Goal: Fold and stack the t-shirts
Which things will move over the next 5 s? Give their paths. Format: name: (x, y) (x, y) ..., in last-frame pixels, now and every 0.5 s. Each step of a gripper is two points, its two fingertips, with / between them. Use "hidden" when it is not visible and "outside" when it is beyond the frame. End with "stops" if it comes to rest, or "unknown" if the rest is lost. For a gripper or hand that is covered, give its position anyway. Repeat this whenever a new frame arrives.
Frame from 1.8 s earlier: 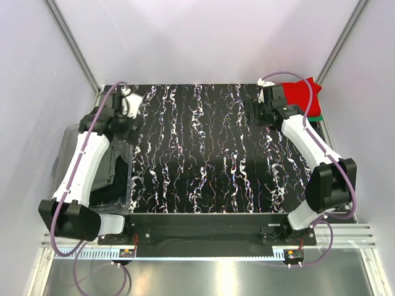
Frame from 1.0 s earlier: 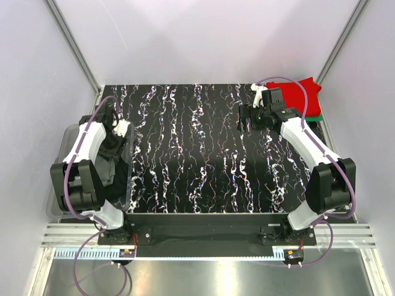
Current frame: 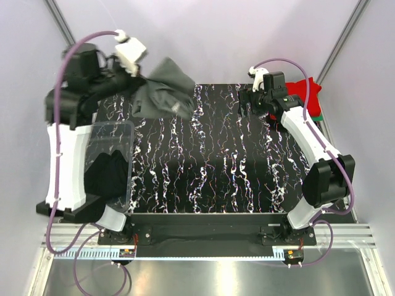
gray t-shirt: (164, 92) (196, 130) (222, 160) (222, 161) (217, 158) (201, 144) (212, 143) (220, 146) stops
robot's left gripper: (147, 80)/(147, 80) (205, 116)/(205, 116) (170, 100)/(180, 108) (156, 115)/(166, 123) (153, 114)/(164, 123) (137, 96)/(150, 103) (137, 92)/(150, 99) (128, 102)/(142, 109) (128, 109)/(141, 117) stops
robot's right gripper: (240, 112)/(258, 107) (250, 120)/(267, 109) (241, 146)/(244, 127) (218, 175)/(210, 160) (212, 160)/(212, 160) (207, 104)/(207, 104) (244, 150)/(244, 138) (189, 123)/(192, 115) (189, 133)/(193, 128) (187, 139)/(191, 133) (191, 141)/(192, 138)

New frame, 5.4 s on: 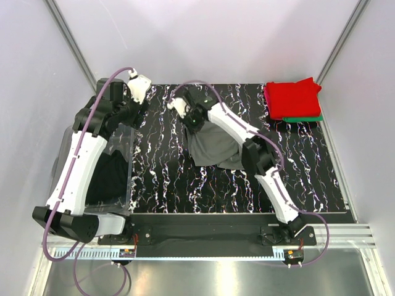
gray t-shirt: (220, 146) (178, 120) (195, 136) (216, 155) (216, 155) (216, 155) (216, 155) (216, 155) (215, 154) (215, 148) (217, 142)
robot's left gripper: (128, 109)/(142, 117) (128, 103)/(142, 111) (130, 100)/(144, 108) (140, 115)/(151, 123) (138, 123)/(151, 131) (132, 124)/(145, 131) (131, 125)/(144, 132) (131, 126)/(144, 133) (133, 125)/(146, 131) (148, 134)/(156, 143) (157, 149)/(163, 157)
robot's right gripper: (191, 133)/(191, 133) (187, 76)/(187, 76) (253, 133)/(253, 133) (235, 139)/(237, 131) (209, 157)/(208, 153) (207, 168)/(204, 164) (211, 170)/(207, 166) (212, 172)/(209, 169) (209, 170)/(209, 170) (215, 97)/(215, 97) (229, 104)/(229, 104)

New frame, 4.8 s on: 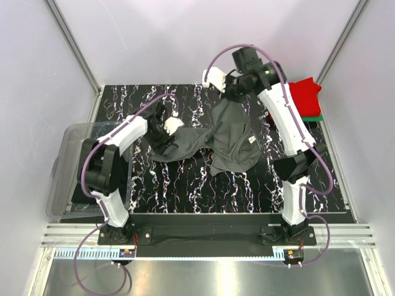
gray t-shirt: (217, 141) (217, 142) (218, 136) (212, 112) (237, 142) (231, 148) (226, 152) stops
robot's left gripper: (156, 145)/(162, 154) (162, 150)/(162, 150) (160, 128)/(160, 128) (145, 96)/(145, 96) (147, 110)/(147, 110) (167, 129)/(169, 132) (184, 147)/(189, 158) (183, 157)/(188, 165) stops
robot's right gripper: (228, 98)/(228, 98) (229, 104)/(229, 104) (239, 88)/(239, 88) (282, 57)/(282, 57) (295, 71)/(295, 71) (269, 93)/(269, 93) (264, 92)/(264, 92) (263, 94)/(263, 94) stops

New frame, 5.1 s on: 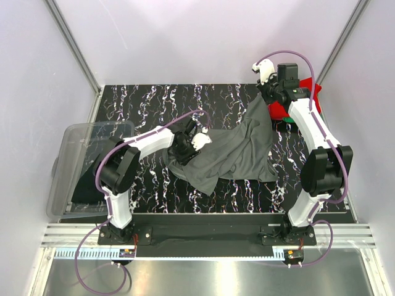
gray t-shirt: (226, 152) (226, 152) (226, 152) (226, 150) (230, 113) (238, 94) (231, 125) (221, 166) (215, 156) (215, 147) (218, 143)
robot's left gripper: (184, 160)/(186, 165) (183, 161)/(185, 164) (184, 159)/(185, 161) (184, 158)/(184, 158) (159, 95)/(159, 95) (136, 72)/(136, 72) (113, 73)/(114, 73) (150, 131)/(150, 131) (155, 110)/(156, 111) (156, 104)/(156, 104) (155, 90)/(161, 98)
robot's right gripper: (263, 95)/(263, 95) (263, 95)/(263, 95) (263, 95)/(263, 95) (263, 93)/(263, 93) (292, 42)/(292, 42) (342, 31)/(342, 31) (353, 45)/(353, 45) (274, 92)/(274, 92) (257, 90)/(257, 90) (253, 82)/(253, 82) (253, 87)/(253, 87)

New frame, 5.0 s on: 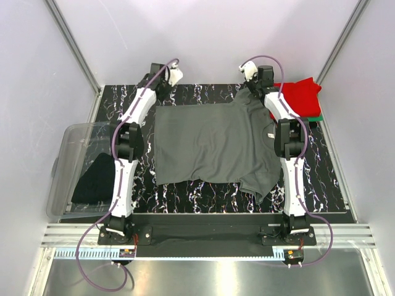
gray t-shirt: (218, 143) (218, 143) (218, 143) (217, 143) (215, 144) (215, 144) (214, 144) (214, 145) (214, 148) (214, 151) (214, 154)
robot's left gripper: (155, 89)/(162, 96) (154, 107)/(162, 112) (154, 107)/(161, 110) (150, 107)/(158, 110) (152, 108)/(157, 109) (155, 109)/(155, 109) (156, 109)/(156, 109) (155, 107)/(155, 107) (153, 113)/(153, 113) (152, 124)/(152, 124) (153, 134)/(153, 134)
robot's right gripper: (253, 87)/(253, 87) (254, 89)/(254, 89) (253, 91)/(253, 91) (254, 95)/(254, 95) (252, 97)/(252, 97) (252, 96)/(252, 96) (252, 94)/(252, 94) (255, 98)/(255, 98) (262, 104)/(262, 104) (265, 120)/(265, 120) (263, 133)/(263, 133)

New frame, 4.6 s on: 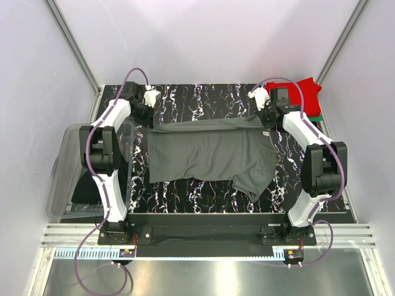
robot's left gripper: (153, 127)/(153, 127) (151, 133)/(152, 133) (157, 121)/(159, 122) (161, 137)/(162, 138) (155, 148)/(155, 149) (153, 148)/(153, 148) (154, 145)/(154, 145) stops
robot's right gripper: (265, 124)/(265, 124) (260, 138)/(262, 137) (254, 127)/(257, 125) (249, 129)/(251, 127) (246, 130)/(248, 129) (243, 131)/(245, 129) (238, 139)/(239, 138) (228, 146)/(229, 145) (240, 128)/(241, 128) (239, 142)/(240, 142) (231, 150)/(231, 150)

